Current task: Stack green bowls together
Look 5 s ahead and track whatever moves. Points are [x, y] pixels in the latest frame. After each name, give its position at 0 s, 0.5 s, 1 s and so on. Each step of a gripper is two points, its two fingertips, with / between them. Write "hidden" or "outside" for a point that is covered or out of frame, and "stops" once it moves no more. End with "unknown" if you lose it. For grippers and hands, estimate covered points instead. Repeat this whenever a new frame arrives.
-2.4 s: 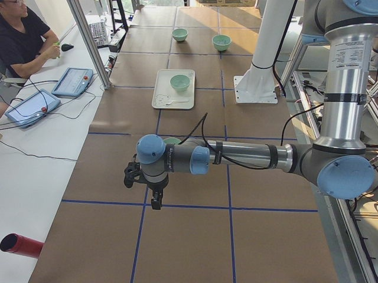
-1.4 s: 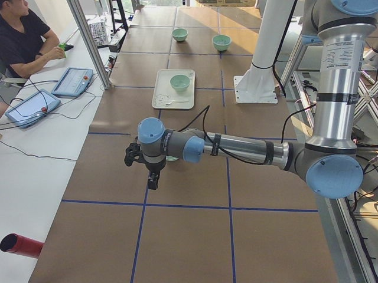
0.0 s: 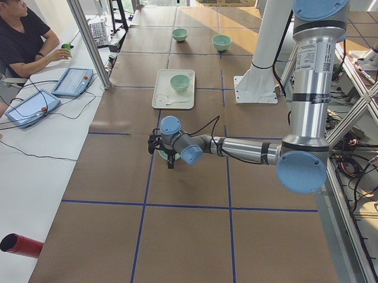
green bowl: [171, 149] [171, 149] [171, 144] [171, 134] [167, 120] [163, 104] [164, 93] [168, 86] [173, 78] [177, 78] [180, 78]
left gripper: [171, 169]/[171, 163] [172, 164]/[172, 161] [173, 157]/[173, 155] [174, 148]/[174, 146] [171, 132]/[171, 129] [168, 114]/[167, 112] [170, 102]/[169, 100] [175, 94]/[173, 92] [179, 85]/[177, 84] [184, 84]/[182, 83] [187, 83]/[185, 82]
right gripper: outside [177, 8]/[178, 6] [177, 11]/[178, 9] [177, 16]/[178, 14] [178, 22]/[178, 20] [178, 29]/[179, 27] [179, 32]/[179, 30] [179, 31]/[180, 30] [179, 31]/[180, 30] [178, 29]/[179, 28] [178, 27]/[178, 26]

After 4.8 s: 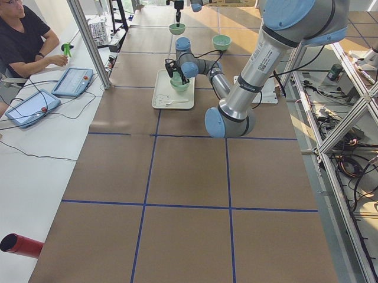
green bowl: [177, 29] [177, 29] [177, 28] [177, 28] [177, 28] hidden hidden hidden hidden [179, 74] [179, 75]
left gripper: [187, 83]/[185, 82] [186, 84]/[184, 82] [186, 84]/[184, 83] [185, 86]/[182, 85] [183, 89]/[180, 87] [174, 91]/[172, 89] [164, 94]/[164, 91] [154, 99]/[155, 95] [143, 113]/[145, 110] [133, 128]/[135, 124] [129, 133]/[131, 129]
right gripper: [178, 27]/[178, 26] [178, 27]/[178, 26] [178, 27]/[178, 25] [178, 26]/[178, 25] [178, 26]/[178, 25] [175, 33]/[175, 31] [172, 39]/[172, 37] [170, 46]/[171, 44] [174, 56]/[175, 55] [178, 67]/[178, 65] [179, 70]/[180, 67]

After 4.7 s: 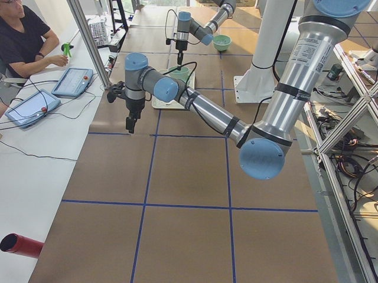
left gripper: [129, 133]/[132, 129] [129, 134]/[131, 129] [128, 134]/[131, 130] [129, 137]/[132, 132] [130, 149]/[132, 144] [134, 166]/[137, 161] [143, 188]/[145, 183] [151, 209]/[153, 204] [156, 215]/[158, 210] [160, 211]/[162, 206] [162, 209]/[163, 204]
right gripper: [179, 70]/[180, 68] [179, 70]/[180, 67] [179, 69]/[179, 65] [173, 51]/[175, 48] [175, 32]/[177, 30] [179, 20]/[180, 18] [183, 15]/[183, 14] [186, 11]/[187, 9] outside outside outside

